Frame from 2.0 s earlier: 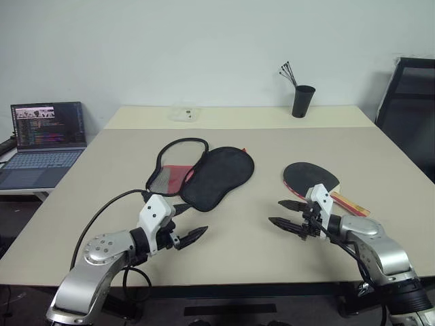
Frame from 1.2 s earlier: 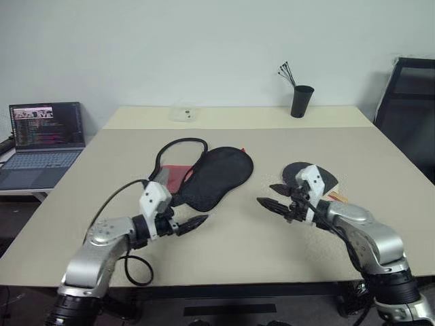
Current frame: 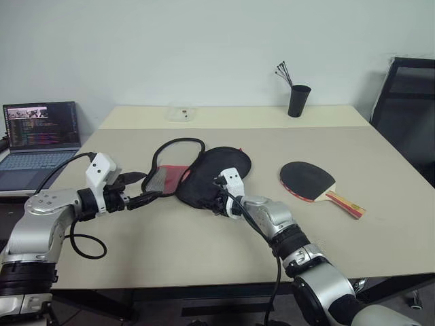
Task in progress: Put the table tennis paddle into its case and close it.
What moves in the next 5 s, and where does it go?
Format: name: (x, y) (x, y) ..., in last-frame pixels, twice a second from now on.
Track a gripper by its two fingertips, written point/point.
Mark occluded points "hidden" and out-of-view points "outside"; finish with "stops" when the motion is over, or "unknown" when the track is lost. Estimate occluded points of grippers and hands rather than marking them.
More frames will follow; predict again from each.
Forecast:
black and red paddle case: (196, 174) (201, 172) (230, 181) (231, 182) (228, 181) (226, 179) (231, 180) (237, 183) (230, 180) stops
left gripper: (162, 193)/(148, 175) (181, 193)/(167, 174) (200, 200)/(190, 177) (203, 201)/(194, 178) (204, 202)/(196, 179) (205, 202)/(196, 180) (206, 202)/(197, 179) (207, 201)/(198, 179) (207, 201)/(198, 179) (207, 201)/(198, 179) (212, 203)/(205, 179)
right gripper: (199, 202)/(213, 192) (218, 197)/(223, 193) (259, 202)/(262, 199) (259, 205)/(262, 201) (254, 201)/(257, 198) (254, 198)/(258, 195) (263, 197)/(267, 195) (270, 200)/(274, 198) (262, 195)/(269, 192) (273, 194)/(284, 183) (307, 196)/(323, 185)

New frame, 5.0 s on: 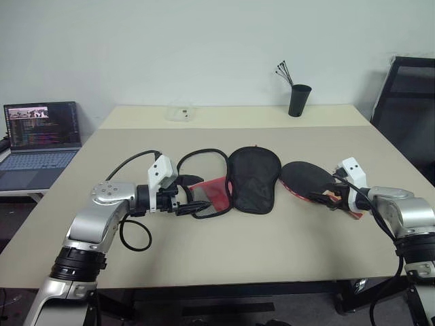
table tennis paddle: (315, 186) (315, 186) (313, 187) (328, 166) (276, 165) (254, 167) (253, 169) (251, 172) (252, 171) stops
left gripper: (212, 203)/(205, 179) (215, 204)/(208, 180) (217, 204)/(210, 179) (207, 206)/(199, 183) (205, 205)/(196, 182) (205, 205)/(195, 182) (205, 204)/(195, 181) (200, 203)/(188, 181) (179, 199)/(170, 187) (169, 195)/(167, 194) (188, 190)/(186, 188)
right gripper: (307, 196)/(323, 185) (327, 202)/(345, 192) (323, 203)/(334, 195) (339, 185)/(349, 181) (282, 185)/(292, 180) (258, 186)/(267, 181) (253, 183)/(265, 180) (243, 180)/(260, 174) (246, 181)/(264, 168) (254, 186)/(271, 169) (254, 189)/(271, 171)

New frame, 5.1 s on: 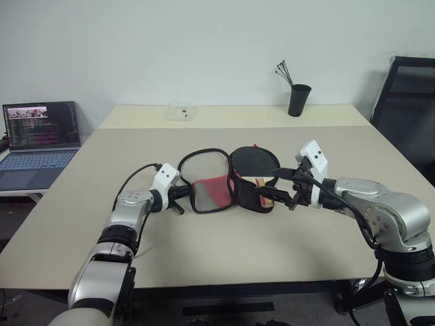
black and red paddle case: (230, 179) (236, 176) (249, 176) (249, 176) (249, 176) (250, 176) (249, 176) (244, 177) (238, 178) (248, 187) (257, 196)
table tennis paddle: (256, 171) (252, 170) (250, 170) (250, 170) (250, 170) (251, 170) (251, 170) (246, 171) (241, 173) (249, 180) (257, 188)
left gripper: (192, 190)/(190, 187) (224, 169)/(220, 168) (245, 159)/(241, 158) (209, 166)/(206, 165) (200, 166)/(197, 164) (200, 165)/(197, 164) (200, 166)/(197, 165) (202, 174)/(200, 172) (201, 174)/(198, 172) (194, 179)/(191, 177) (187, 184)/(185, 182)
right gripper: (254, 190)/(271, 171) (266, 186)/(283, 171) (276, 180)/(295, 169) (266, 176)/(285, 172) (255, 183)/(273, 180) (261, 182)/(279, 178) (263, 181)/(281, 177) (255, 183)/(271, 178) (249, 185)/(258, 181) (261, 192)/(268, 189) (273, 199)/(279, 197)

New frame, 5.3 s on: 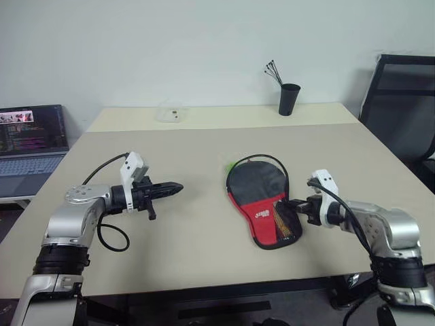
black and red paddle case: (263, 201) (268, 207) (267, 210) (267, 211) (267, 211) (267, 211) (266, 212) (258, 211) (235, 214) (232, 224) (236, 230)
table tennis paddle: (262, 192) (267, 199) (267, 201) (267, 202) (267, 202) (267, 202) (266, 203) (257, 203) (235, 206) (233, 214) (237, 219)
green zipper pull ring: (234, 170) (232, 171) (232, 171) (232, 171) (232, 171) (232, 171) (232, 171) (222, 174) (214, 178) (214, 180) (211, 183)
left gripper: (184, 187)/(181, 185) (182, 180)/(179, 178) (181, 174)/(178, 173) (180, 172)/(177, 171) (184, 170)/(181, 168) (186, 168)/(183, 167) (186, 168)/(183, 167) (184, 174)/(181, 172) (181, 183)/(178, 181) stops
right gripper: (280, 203)/(285, 201) (287, 212)/(292, 209) (287, 215)/(292, 212) (284, 213)/(295, 209) (286, 207)/(297, 204) (285, 210)/(295, 207) (280, 216)/(291, 212) (271, 218)/(278, 214) (245, 225)/(251, 220) (241, 235)/(247, 230) (249, 239)/(257, 234)

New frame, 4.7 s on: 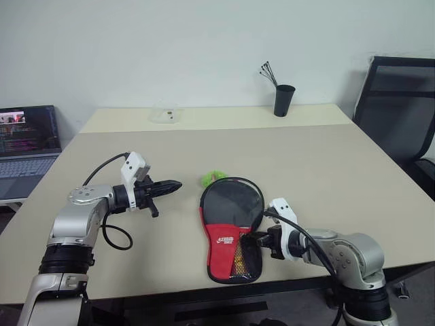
green zipper pull ring: (215, 180) (211, 183) (210, 183) (210, 183) (212, 183) (212, 183) (209, 183) (209, 183) (211, 182) (212, 177) (210, 171)
left gripper: (182, 184)/(179, 182) (183, 184)/(180, 182) (184, 185)/(181, 183) (178, 183)/(175, 181) (173, 183)/(170, 181) (196, 180)/(187, 176) (213, 182)/(200, 177) (212, 179)/(208, 178) (212, 181)/(209, 180) (213, 177)/(209, 175) (210, 169)/(207, 167)
right gripper: (243, 239)/(249, 235) (249, 238)/(261, 230) (248, 236)/(271, 220) (223, 215)/(239, 197) (217, 216)/(234, 201) (217, 220)/(234, 204) (216, 222)/(233, 206) (215, 222)/(232, 206) (216, 222)/(232, 206) (217, 221)/(233, 205) (219, 219)/(234, 204)

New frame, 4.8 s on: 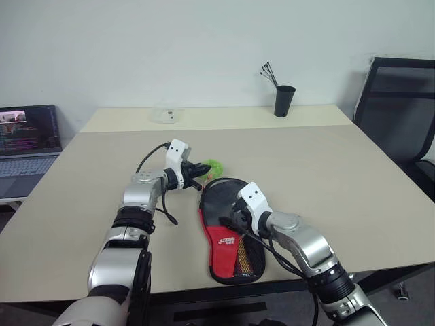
green zipper pull ring: (211, 170) (209, 174) (218, 172) (227, 170) (238, 167) (262, 173) (274, 179) (271, 177) (266, 175) (263, 175) (259, 175)
left gripper: (211, 167)/(208, 166) (209, 171)/(205, 169) (217, 170)/(214, 168) (226, 169)/(223, 166) (238, 166)/(235, 164) (261, 171)/(258, 168) (272, 176)/(270, 173) (268, 172)/(264, 155) (243, 159)/(233, 144) (236, 190)/(227, 173) (237, 204)/(227, 188)
right gripper: (219, 219)/(234, 204) (219, 218)/(234, 204) (221, 219)/(236, 205) (224, 220)/(239, 205) (226, 220)/(240, 206) (226, 221)/(241, 207) (226, 222)/(241, 208) (225, 223)/(239, 208) (231, 219)/(247, 205) (251, 202)/(269, 188) (260, 183)/(279, 173)

